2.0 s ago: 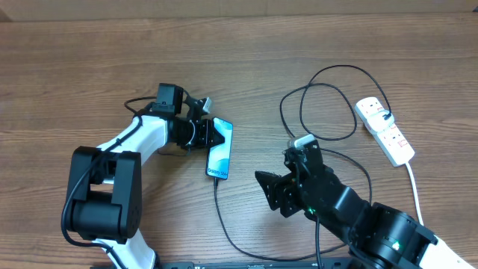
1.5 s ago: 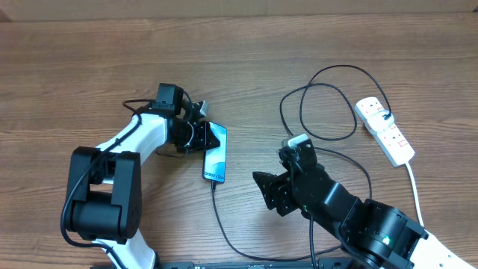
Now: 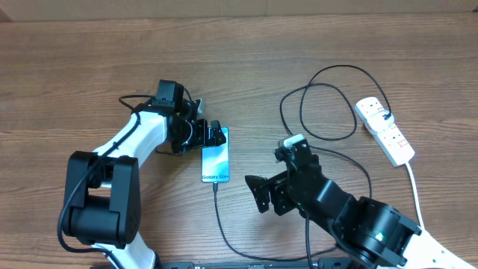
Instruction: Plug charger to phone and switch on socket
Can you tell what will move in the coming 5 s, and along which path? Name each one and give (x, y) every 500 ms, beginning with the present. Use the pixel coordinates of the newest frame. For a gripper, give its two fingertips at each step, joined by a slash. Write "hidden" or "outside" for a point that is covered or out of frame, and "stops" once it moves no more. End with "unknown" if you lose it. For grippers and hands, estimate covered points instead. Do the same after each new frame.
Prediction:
robot's left gripper: (197, 146)/(224, 140) (179, 139)/(212, 135) (140, 152)/(185, 156) (122, 157)/(168, 156) (86, 194)/(138, 193) (90, 215)/(141, 214) (102, 234)/(149, 230) (100, 251)/(148, 249) stops
robot's right gripper: (250, 178)/(287, 160) (255, 170)/(281, 160) (302, 141)/(313, 142) (313, 141)/(313, 141) (314, 141)/(314, 141) (380, 126)/(380, 126) (412, 116)/(412, 116) (401, 123)/(401, 123) (397, 124)/(397, 124) (395, 126)/(395, 126) (393, 127)/(393, 127)

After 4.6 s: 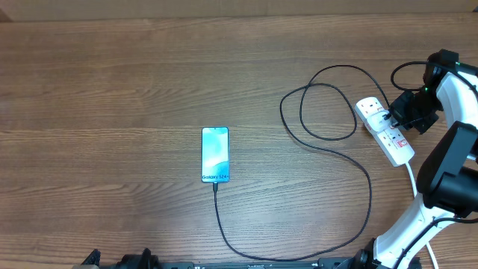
robot's right gripper: (395, 125)/(395, 125) (393, 127)/(393, 127) (416, 111)/(416, 111) outside outside (445, 89)/(453, 89) (465, 239)/(472, 239) outside outside (364, 145)/(407, 140) (345, 150)/(381, 151)

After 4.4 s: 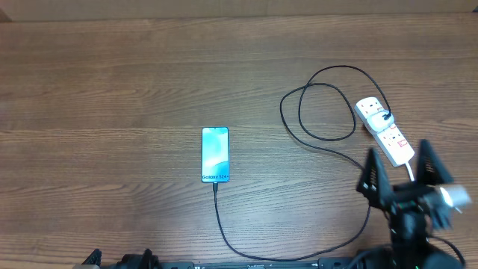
robot's left gripper: (101, 251)/(149, 250) (101, 251)/(149, 250) (101, 251)/(149, 250) (101, 251)/(149, 250) (101, 251)/(149, 250) (98, 233)/(146, 233) (125, 168)/(164, 165) (129, 156)/(169, 158) (120, 157)/(162, 159) (117, 159)/(158, 157) (117, 159)/(158, 157)
robot's right gripper: (374, 148)/(421, 141) (347, 147)/(384, 148) stops

